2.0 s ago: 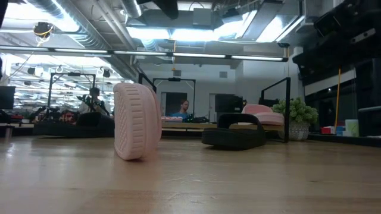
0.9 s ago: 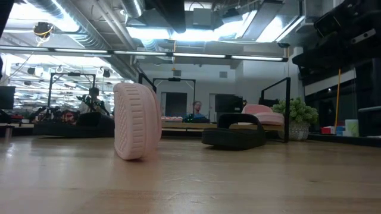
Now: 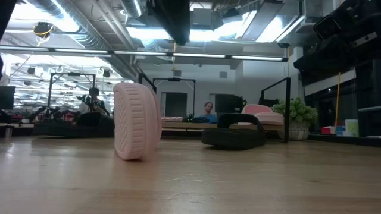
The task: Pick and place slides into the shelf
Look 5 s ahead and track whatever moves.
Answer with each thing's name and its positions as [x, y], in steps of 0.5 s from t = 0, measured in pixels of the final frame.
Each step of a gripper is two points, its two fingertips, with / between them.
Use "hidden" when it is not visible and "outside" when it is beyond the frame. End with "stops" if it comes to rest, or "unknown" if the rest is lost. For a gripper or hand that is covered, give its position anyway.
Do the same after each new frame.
pink slide sandal: [138, 121] [138, 121] [137, 119] [136, 116] [136, 114] [127, 119] [120, 120] [86, 128] stops
robot's left gripper: [182, 48]/[186, 45] [169, 70]/[171, 70] [163, 70]/[165, 69] [143, 89]/[142, 93] [136, 88]/[135, 91] [122, 85]/[122, 89] [110, 83]/[110, 86] [106, 84]/[107, 86] [105, 79]/[106, 83] [86, 88]/[87, 95] [75, 98]/[74, 106]

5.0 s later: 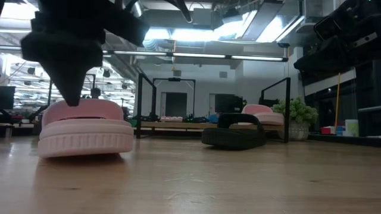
pink slide sandal: [86, 128] [86, 128] [83, 127] [82, 110] [99, 73] [128, 54] [156, 63] [186, 72] [207, 76] [214, 67] [217, 57]
robot's left gripper: [75, 98]/[74, 106] [84, 99]/[84, 107] [79, 107]/[79, 113] [80, 109]/[80, 110] [107, 76]/[107, 76] [131, 56]/[131, 57] [152, 64]/[152, 64] [182, 71]/[182, 71] [201, 67]/[201, 67] [206, 60]/[206, 60] [208, 51]/[208, 51]

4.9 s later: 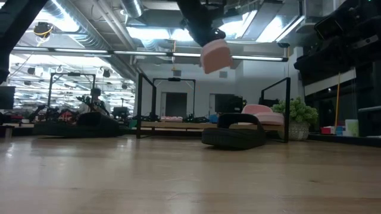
pink slide sandal: [216, 56] [221, 58] [225, 65] [225, 79] [222, 95] [223, 98] [224, 107] [226, 111] [228, 112] [231, 112] [234, 112]
robot's left gripper: [209, 50]/[209, 51] [212, 61]/[212, 61] [221, 60]/[221, 60] [215, 75]/[215, 75] [213, 91]/[213, 91] [213, 91]/[213, 91] [213, 99]/[213, 99] [217, 105]/[217, 105] [220, 106]/[220, 106] [225, 105]/[225, 105] [226, 104]/[227, 105]
robot's right gripper: [297, 67]/[295, 68] [295, 62]/[293, 63] [291, 61]/[289, 62] [292, 64]/[290, 64] stops

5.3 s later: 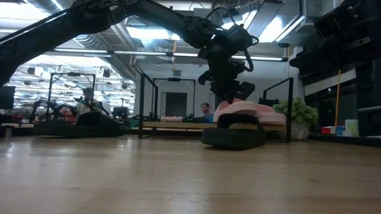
robot's left gripper: [229, 102]/[231, 103] [229, 102]/[235, 104] [230, 96]/[236, 98] [234, 84]/[240, 87] [234, 64]/[240, 66] [252, 50]/[259, 50] [276, 58]/[285, 58] [222, 26]/[226, 23] [171, 35]/[171, 32] [155, 47]/[156, 45] [155, 48]/[155, 46]
robot's right gripper: [292, 64]/[290, 65] [292, 64]/[290, 65] [292, 64]/[290, 65] [292, 64]/[290, 65] [294, 71]/[293, 72] [300, 77]/[299, 78] [311, 71]/[309, 71] [311, 65]/[309, 66] [301, 24]/[299, 25] [274, 31]/[273, 32] [260, 35]/[259, 36]

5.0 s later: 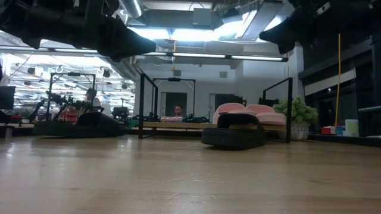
robot's right gripper: [261, 37]/[260, 38] [254, 25]/[254, 25] [257, 41]/[257, 41] [258, 42]/[258, 42] [251, 69]/[251, 69] [240, 96]/[240, 95] [239, 104]/[240, 102] [239, 114]/[240, 111] [235, 113]/[237, 111] [236, 123]/[238, 118] [237, 122]/[238, 119]

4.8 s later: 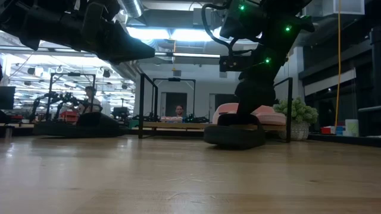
black slide sandal: [234, 131] [236, 131] [223, 109] [209, 86] [196, 64] [197, 78] [199, 92] [200, 101] [199, 104] [199, 107] [199, 110]
robot's right gripper: [236, 123]/[238, 118] [238, 123]/[238, 122] [214, 93]/[214, 93] [200, 55]/[200, 55] [196, 57]/[196, 57] [196, 73]/[196, 73] [199, 89]/[200, 89] [199, 92]/[199, 92] [201, 93]/[201, 93] [199, 92]/[199, 92] [199, 102]/[199, 102]

